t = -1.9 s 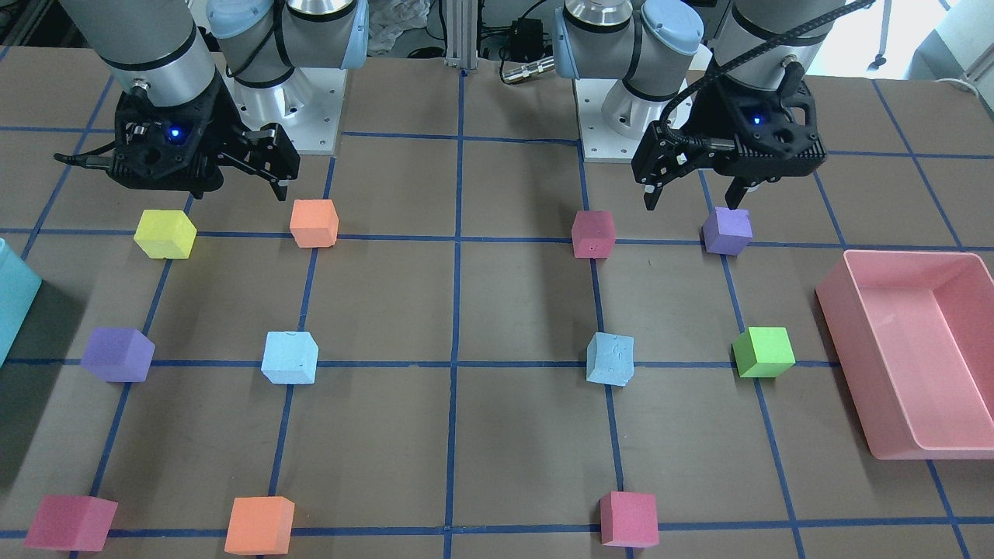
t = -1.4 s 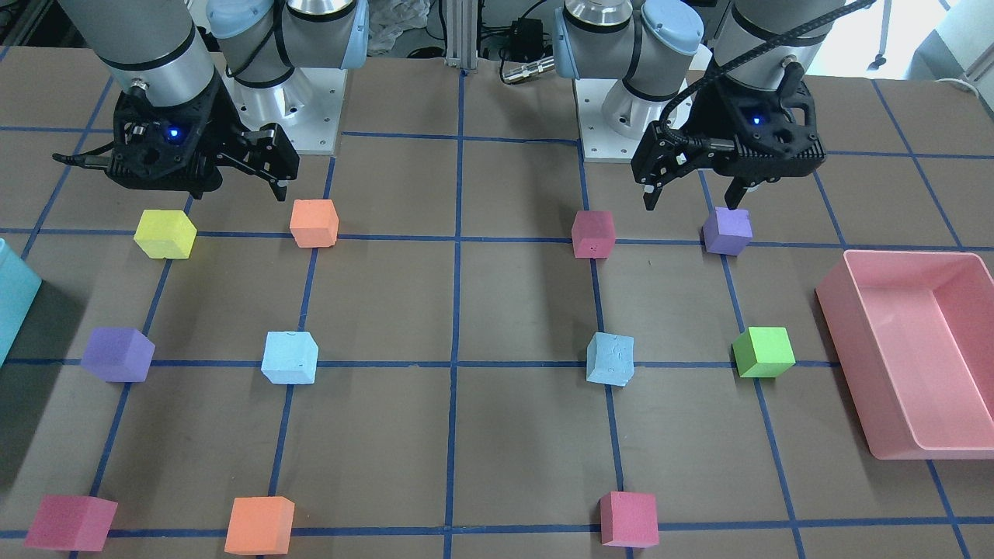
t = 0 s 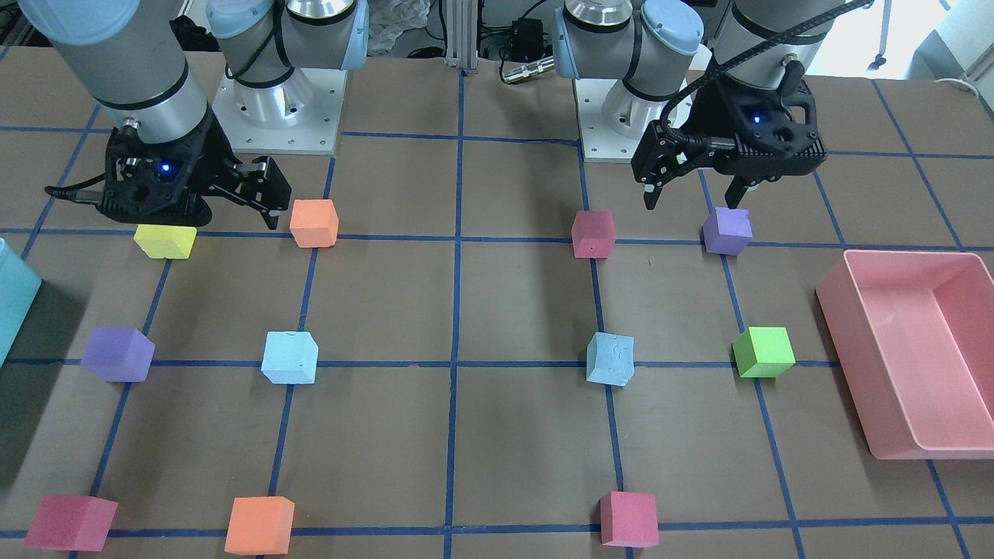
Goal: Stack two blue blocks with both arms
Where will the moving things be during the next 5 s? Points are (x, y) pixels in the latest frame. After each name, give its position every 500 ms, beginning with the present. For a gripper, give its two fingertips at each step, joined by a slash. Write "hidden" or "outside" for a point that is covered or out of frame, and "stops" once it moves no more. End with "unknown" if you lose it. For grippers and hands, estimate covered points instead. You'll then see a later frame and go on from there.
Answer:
light blue block: (289, 357) (289, 357) (289, 357) (289, 357) (289, 357) (290, 357) (323, 337) (382, 299) (441, 262) (453, 257) (455, 260)
robot's left gripper: (725, 205)/(651, 206) (725, 205)/(651, 206) (725, 205)/(651, 206) (725, 205)/(651, 206) (724, 205)/(650, 206) (715, 223)/(643, 223) (688, 294)/(624, 294) (666, 339)/(607, 338) (644, 348)/(588, 346) (636, 350)/(581, 348) (635, 356)/(581, 354)
robot's right gripper: (273, 225)/(197, 222) (271, 301)/(197, 301) (289, 358)/(223, 359) (307, 351)/(247, 352) (321, 352)/(263, 355) (312, 359)/(275, 361) (332, 320)/(296, 322) (417, 246)/(382, 249) (465, 247)/(435, 249) (467, 251)/(439, 253) (470, 257)/(442, 259)

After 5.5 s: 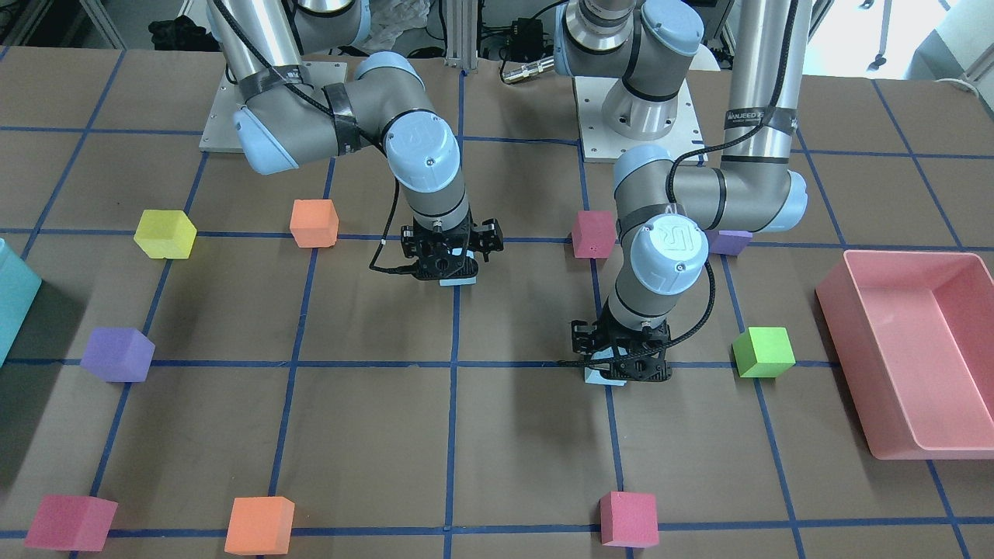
light blue block: (606, 359) (565, 333) (523, 307) (485, 275) (467, 252) (457, 238) stops
robot's left gripper: (629, 358)/(584, 356) (611, 351)/(578, 349) (552, 317)/(518, 315) (490, 270)/(458, 269) (468, 250)/(438, 251) (473, 242)/(443, 243) (473, 244)/(443, 245) (480, 236)/(426, 237) (527, 239)/(466, 234) (672, 229)/(600, 224) (722, 216)/(645, 215)
robot's right gripper: (485, 256)/(433, 259) (462, 251)/(402, 254) (368, 246)/(300, 251) (285, 231)/(210, 232) (277, 221)/(201, 220) (281, 219)/(205, 220) (273, 212)/(198, 212) (271, 202)/(195, 201) (269, 190)/(192, 189) stops

